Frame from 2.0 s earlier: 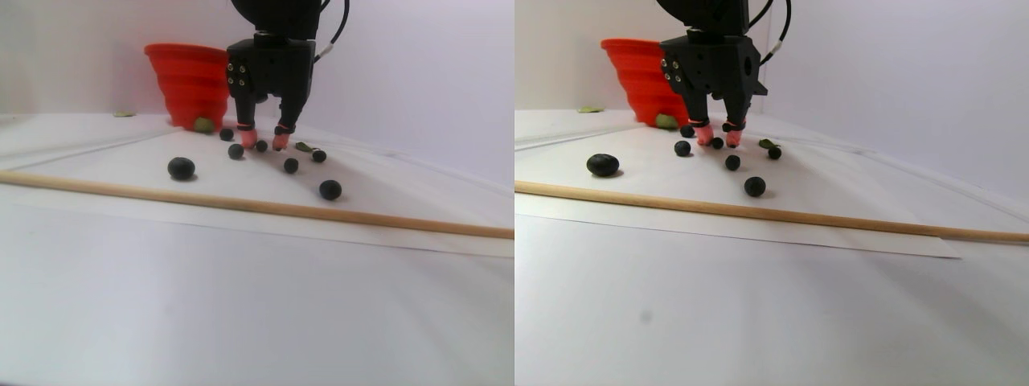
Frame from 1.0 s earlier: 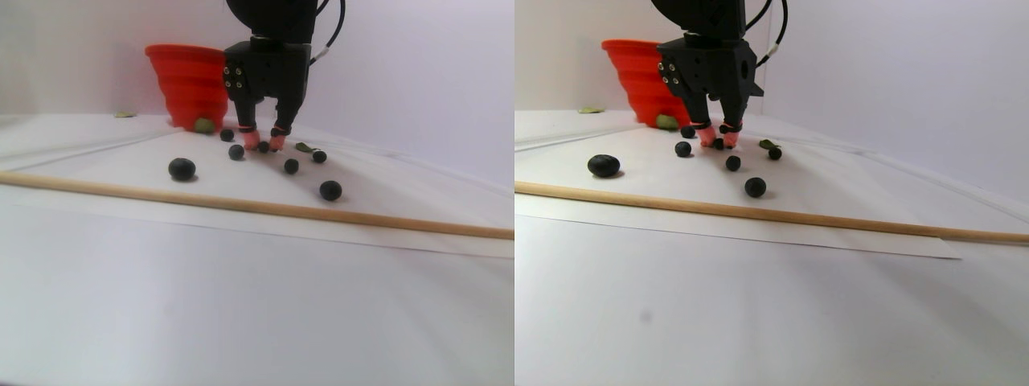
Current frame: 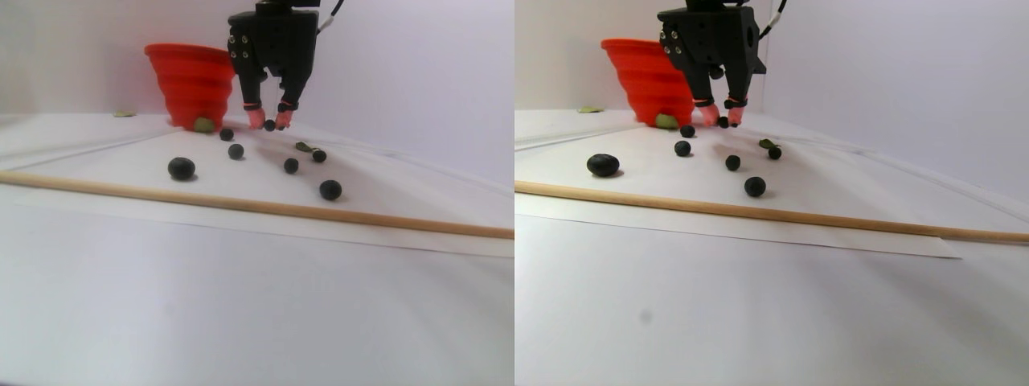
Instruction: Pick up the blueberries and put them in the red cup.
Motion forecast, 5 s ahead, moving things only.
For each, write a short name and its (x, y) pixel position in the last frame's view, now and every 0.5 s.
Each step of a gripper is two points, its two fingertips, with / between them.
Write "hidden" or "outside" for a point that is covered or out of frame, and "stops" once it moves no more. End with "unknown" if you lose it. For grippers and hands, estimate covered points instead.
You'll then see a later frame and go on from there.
dark blueberry: (268, 125) (268, 102) (263, 90) (253, 69) (242, 52) hidden hidden hidden hidden hidden hidden
black gripper with pink fingertips: (257, 125)/(280, 127) (257, 103)/(280, 104) (251, 93)/(274, 93) (241, 72)/(264, 71) (231, 56)/(254, 55) (220, 49)/(243, 49) (208, 41)/(232, 42) (196, 34)/(221, 35) (195, 29)/(222, 30) (202, 27)/(230, 27) (207, 31)/(237, 30)

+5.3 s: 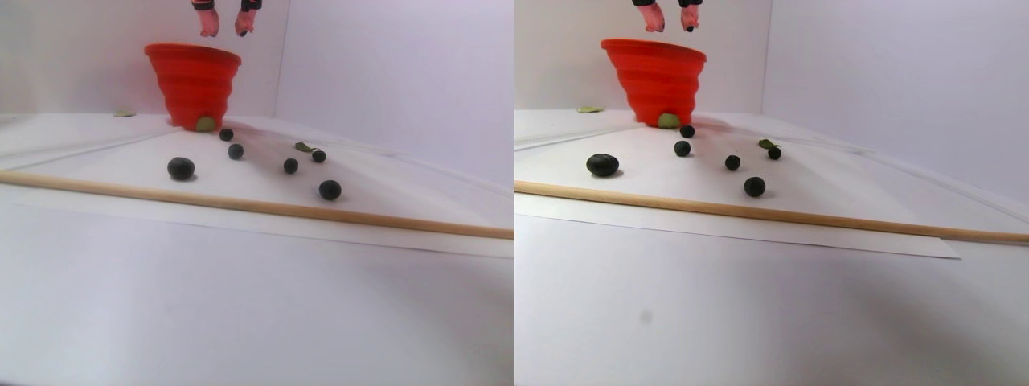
black gripper with pink fingertips: (211, 35)/(241, 34) (220, 53)/(254, 51) (227, 76)/(260, 74) (228, 103)/(260, 101) (222, 117)/(254, 115) (217, 129)/(249, 126) (216, 132)/(247, 130) (216, 135)/(245, 134) stops

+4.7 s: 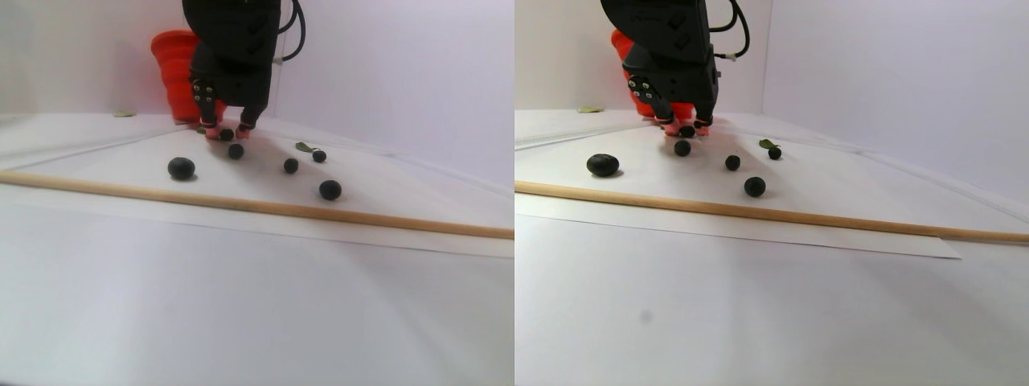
dark blueberry: (227, 133) (227, 135) (227, 135) (228, 135) (229, 134) (231, 132) (233, 128) (234, 118) (227, 100) (217, 79) (204, 61)
black gripper with pink fingertips: (214, 140)/(243, 138) (215, 140)/(243, 138) (215, 139)/(242, 138) (215, 139)/(241, 138) (216, 137)/(242, 137) (218, 136)/(244, 135) (219, 133)/(247, 131) (219, 123)/(248, 121) (212, 105)/(242, 104) (201, 84)/(233, 84) (188, 64)/(220, 64)

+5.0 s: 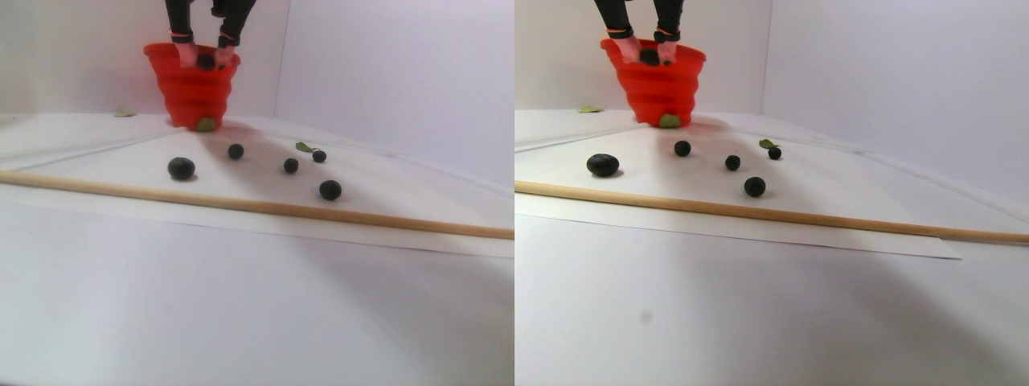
dark blueberry: (204, 61) (199, 34) (198, 26) hidden hidden hidden hidden hidden hidden hidden hidden
black gripper with pink fingertips: (188, 64)/(220, 64) (183, 37)/(214, 39) (183, 29)/(212, 31) (187, 31)/(217, 32) (190, 34)/(223, 34) (195, 37)/(229, 37) (207, 44)/(243, 43) (219, 52)/(257, 49) (231, 69)/(270, 66) (233, 96)/(273, 93) (230, 118)/(269, 115)

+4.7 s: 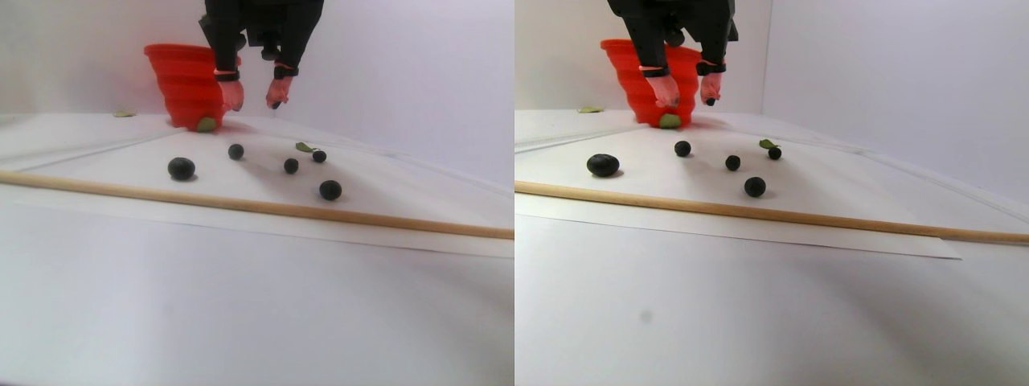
dark blueberry: (236, 151) (236, 151) (236, 151) (236, 151) (236, 151) (236, 151) (236, 151) (237, 151) (239, 147) (236, 134) (226, 115)
black gripper with pink fingertips: (233, 109)/(273, 106) (228, 123)/(266, 121) (222, 137)/(259, 135) (221, 141)/(256, 141) (220, 144)/(253, 146) (219, 149)/(252, 150) (221, 153)/(251, 153) (223, 153)/(251, 153) (224, 150)/(252, 149) (221, 136)/(251, 136) (212, 117)/(242, 117)

